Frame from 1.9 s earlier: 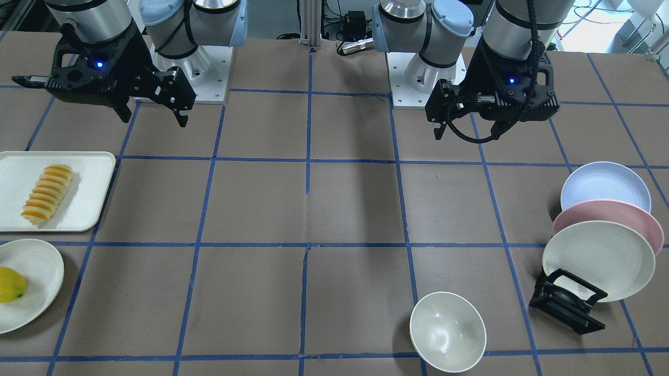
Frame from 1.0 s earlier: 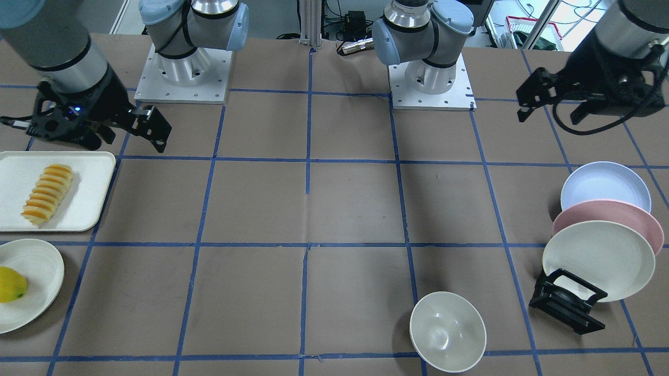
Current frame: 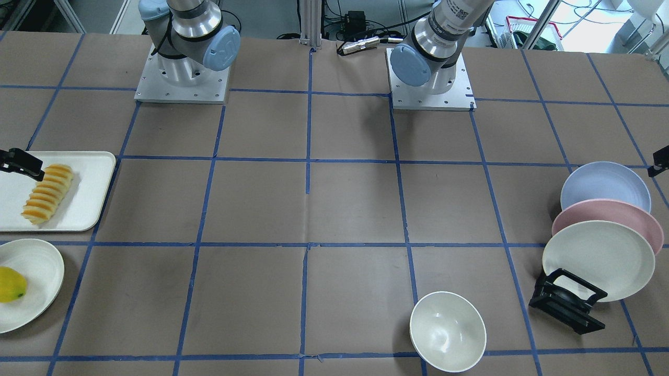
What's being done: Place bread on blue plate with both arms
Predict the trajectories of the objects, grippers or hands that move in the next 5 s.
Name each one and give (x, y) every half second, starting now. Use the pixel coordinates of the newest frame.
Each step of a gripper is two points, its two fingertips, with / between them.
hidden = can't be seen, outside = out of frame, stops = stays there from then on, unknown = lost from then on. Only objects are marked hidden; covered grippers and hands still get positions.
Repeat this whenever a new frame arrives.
ridged yellow bread loaf: (48, 194) (48, 194) (48, 194) (48, 194) (38, 195) (29, 195) (32, 198) (47, 204) (63, 210) (90, 211) (121, 210)
blue plate: (605, 195) (605, 195) (605, 195) (605, 195) (605, 191) (604, 187) (591, 176) (565, 160) (539, 143) (473, 167) (396, 201)
robot's left gripper: outside/(652, 171) outside/(647, 194) (667, 214)/(634, 205) (648, 215)/(631, 210) (636, 212)/(636, 212) (642, 206)/(642, 206) (635, 177)/(635, 177) (614, 147)/(614, 147) (558, 156)/(558, 156) (478, 186)/(478, 186) (399, 215)/(399, 215)
robot's right gripper: (42, 177)/outside (53, 190)/(14, 185) (61, 196)/(24, 189) (66, 197)/(29, 191) (58, 196)/(40, 192) (37, 195)/(31, 194) (22, 202)/(17, 201) (35, 215)/(30, 216) (78, 211)/(73, 210) (105, 209)/(100, 209) (142, 209)/(137, 209)

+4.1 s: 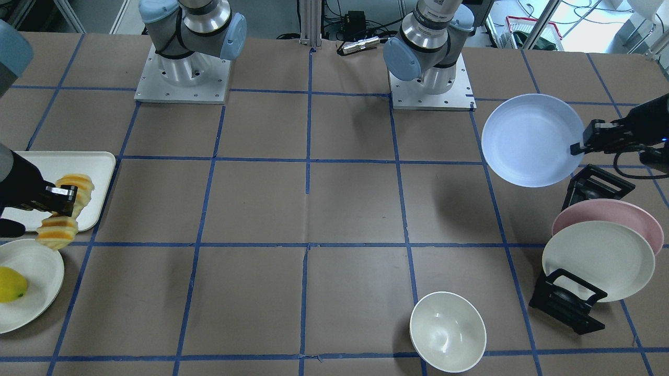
ridged yellow bread loaf: (66, 211) (96, 211) (127, 210) (161, 211) (205, 215) (254, 230) (303, 244) (309, 243) stops
blue plate: (533, 140) (457, 174) (380, 208) (320, 237) (309, 251) stops
robot's left gripper: (542, 162)/(542, 162) (460, 192)/(460, 192) (386, 221)/(386, 221) (352, 234)/(352, 234) (367, 237)/(349, 237) (450, 191)/(412, 187) (490, 132)/(446, 125) (496, 120)/(450, 115) (504, 129)/(452, 122) (498, 146)/(444, 136) (491, 142)/(436, 132)
robot's right gripper: (85, 210)/(79, 210) (112, 209)/(106, 209) (148, 209)/(142, 209) (165, 210)/(160, 210) (209, 214)/(204, 213) (280, 230)/(275, 230) (305, 241)/(301, 241) (316, 239)/(312, 239) (327, 238)/(299, 237) (326, 235)/(286, 235) (245, 217)/(199, 216)

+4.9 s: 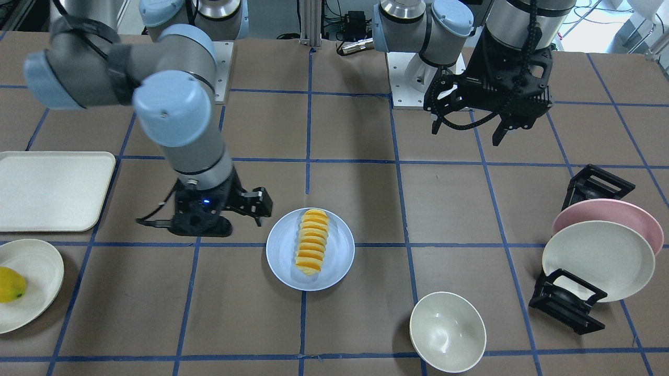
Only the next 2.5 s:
robot's right gripper: (261, 222)/(217, 220) (169, 180)/(118, 176) (152, 161)/(99, 155) (168, 151)/(114, 147) (172, 146)/(118, 143) (174, 142)/(121, 140)

